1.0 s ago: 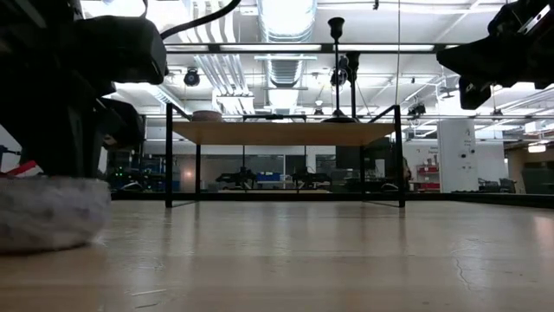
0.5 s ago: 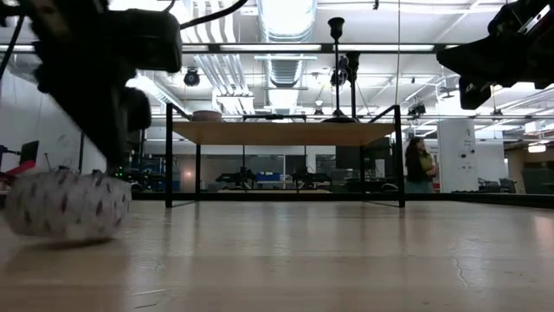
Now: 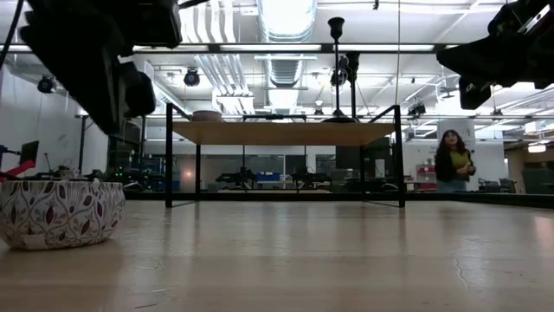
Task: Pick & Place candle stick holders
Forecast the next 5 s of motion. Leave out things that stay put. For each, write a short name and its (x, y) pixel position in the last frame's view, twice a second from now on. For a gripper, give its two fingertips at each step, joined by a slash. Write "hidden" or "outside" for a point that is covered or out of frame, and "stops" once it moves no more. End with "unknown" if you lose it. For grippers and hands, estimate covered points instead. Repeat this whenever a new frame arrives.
white patterned bowl-shaped candle holder: (60, 215) (58, 214) (57, 214) (52, 203) (92, 162) (162, 110) (194, 101) (197, 111) stops
robot's left gripper: (120, 127)/(117, 123) (93, 177)/(70, 162) (86, 208)/(67, 202) (79, 199)/(79, 199) (112, 178)/(112, 178) (170, 106)/(170, 106) (202, 88)/(202, 88) (197, 108)/(197, 108) (197, 106)/(198, 106) (215, 71)/(217, 70) outside

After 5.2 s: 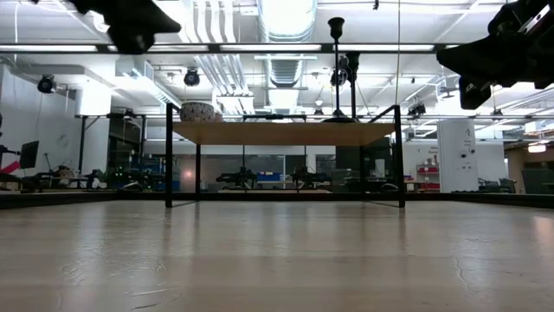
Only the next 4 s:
robot's left gripper: (180, 19)/(180, 19) (139, 36)/(139, 36) (135, 74)/(135, 74) stops

